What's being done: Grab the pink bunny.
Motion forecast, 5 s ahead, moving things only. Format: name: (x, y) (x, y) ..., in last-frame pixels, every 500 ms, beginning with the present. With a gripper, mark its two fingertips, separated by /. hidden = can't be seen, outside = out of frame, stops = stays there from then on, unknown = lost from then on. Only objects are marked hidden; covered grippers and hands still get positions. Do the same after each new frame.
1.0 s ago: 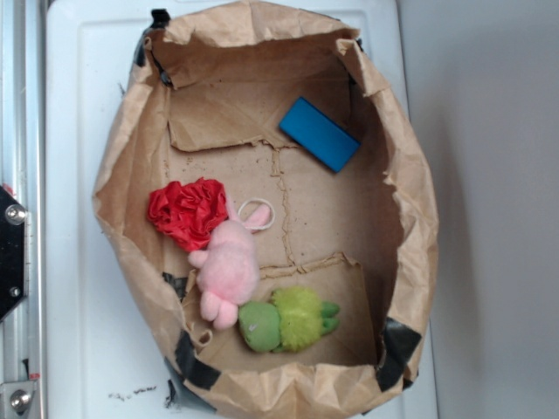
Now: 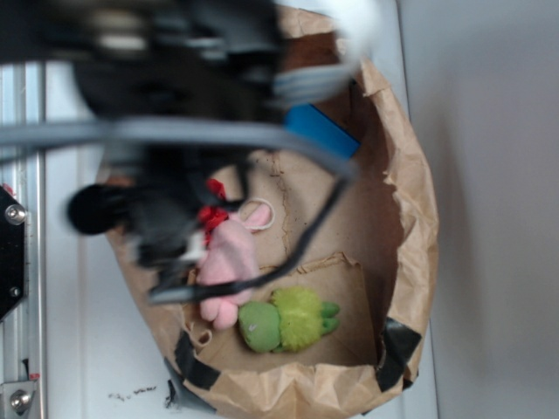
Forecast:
pink plush bunny: (229, 264) (229, 264) (229, 264) (229, 264) (229, 264) (229, 264) (229, 264) (232, 263) (238, 261) (262, 261) (261, 260)
red crumpled paper: (187, 212) (187, 212) (187, 212) (187, 212) (187, 212) (187, 212) hidden hidden hidden (215, 209) hidden
green plush toy: (288, 320) (288, 320) (288, 320) (288, 320) (288, 320) (288, 320) (288, 320) (288, 320) (288, 320) (311, 323) (315, 324)
black robot gripper: (170, 188)/(179, 96) (260, 173)/(266, 92) (245, 173)/(266, 97) (205, 178)/(248, 113) (240, 188)/(284, 135) (185, 244)/(246, 206) (190, 266)/(255, 231) (203, 275)/(265, 246) (211, 275)/(269, 249) (244, 275)/(285, 256) (245, 277)/(282, 255)

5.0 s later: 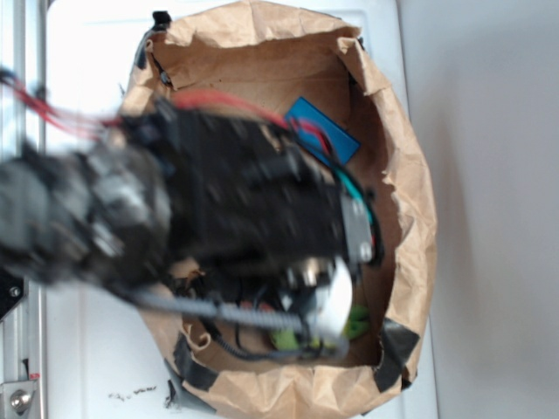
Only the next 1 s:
pink plush bunny: (261, 260) (251, 173) (243, 137)
black robot gripper: (245, 277)/(282, 255) (253, 199)/(282, 168) (272, 168)/(285, 124)

